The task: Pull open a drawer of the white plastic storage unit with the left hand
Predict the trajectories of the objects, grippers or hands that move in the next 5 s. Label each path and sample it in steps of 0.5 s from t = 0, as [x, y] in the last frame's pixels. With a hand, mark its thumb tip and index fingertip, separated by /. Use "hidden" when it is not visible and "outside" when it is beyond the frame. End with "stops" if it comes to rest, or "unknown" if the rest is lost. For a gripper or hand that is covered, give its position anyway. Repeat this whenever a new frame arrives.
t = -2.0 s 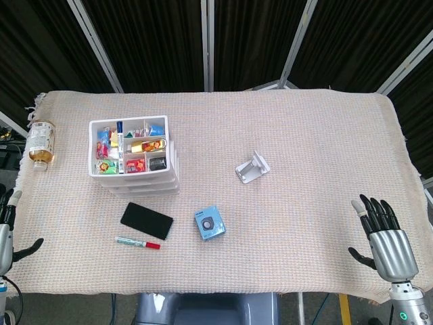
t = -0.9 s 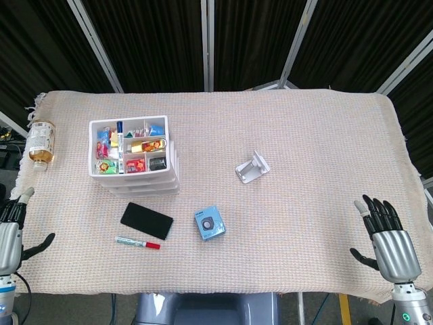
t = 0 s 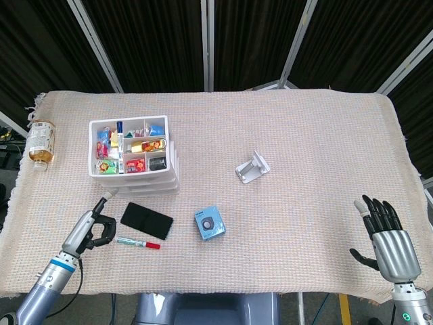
clear plastic drawer: [133, 162] [133, 162] [133, 162] [133, 162] [134, 164] [134, 170] [133, 171] [133, 171] [133, 171] [134, 173] [135, 186]
left robot hand: [110, 239]/[116, 190] [127, 227]/[133, 183] [135, 224]/[139, 183] [140, 221]/[144, 182] [140, 223]/[145, 185] [135, 230]/[140, 192] [123, 233]/[127, 192] [106, 229]/[111, 186] [102, 222]/[106, 186] [106, 222]/[112, 189] [106, 235]/[114, 205]

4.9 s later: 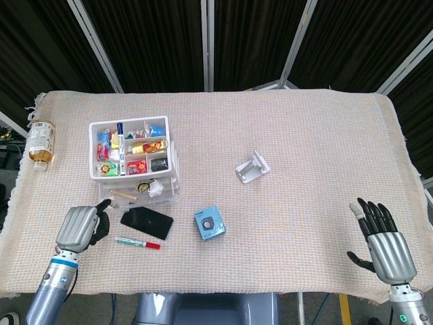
clear plastic drawer: [135, 183] [135, 196] stops
white flower hair tie: [153, 188] [152, 201] [152, 203] [152, 203] [152, 203] [152, 203] [152, 203] [153, 204] [151, 202] [142, 199] [110, 197]
left robot hand: [107, 233]/[114, 202] [104, 244]/[112, 215] [97, 242]/[106, 207] [106, 221]/[110, 195] [116, 207]/[121, 187] [131, 203]/[140, 188] [143, 202]/[152, 192] [147, 201]/[154, 195] [146, 198]/[152, 194] [137, 197]/[145, 190] [105, 196]/[111, 188]

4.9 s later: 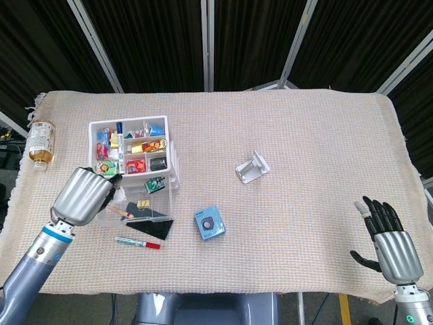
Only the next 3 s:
white flower hair tie: [117, 196] [84, 204] [72, 214] [70, 219] [72, 224] [88, 235] [97, 242]
left robot hand: [112, 194]/[118, 186] [79, 201]/[84, 194] [65, 209]/[68, 186] [62, 216]/[60, 174] [66, 222]/[64, 174] [79, 228]/[77, 180] [74, 229]/[65, 181]

